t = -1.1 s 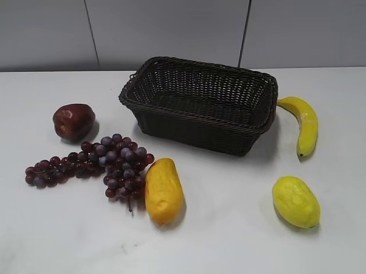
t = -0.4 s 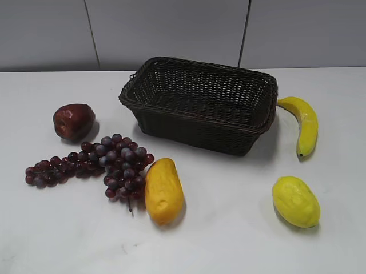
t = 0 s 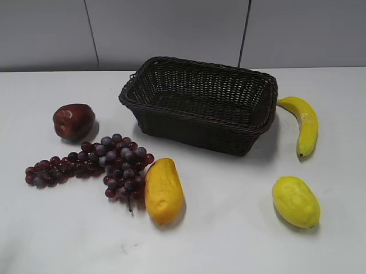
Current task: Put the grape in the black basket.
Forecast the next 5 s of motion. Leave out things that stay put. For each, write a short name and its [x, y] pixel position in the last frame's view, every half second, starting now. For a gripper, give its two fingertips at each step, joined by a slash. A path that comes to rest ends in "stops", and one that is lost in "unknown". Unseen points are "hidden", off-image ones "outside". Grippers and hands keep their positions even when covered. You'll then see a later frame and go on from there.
bunch of purple grapes: [98, 167] [98, 167] [98, 167] [97, 168] [96, 169] [96, 170] [113, 93] [130, 13] [167, 21] [184, 74] [184, 99]
robot's left gripper: outside outside [57, 82]/[75, 89] [100, 125]/[120, 143] [103, 143]/[120, 160] [104, 152]/[106, 155] [85, 74]/[87, 76] outside outside [188, 50]/[192, 50] [177, 65]/[202, 68]

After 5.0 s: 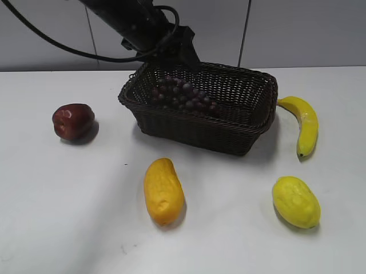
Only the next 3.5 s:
robot's left gripper: [177, 65]/[202, 68] [116, 18]/[143, 25] [18, 15]/[49, 18] outside outside outside outside outside

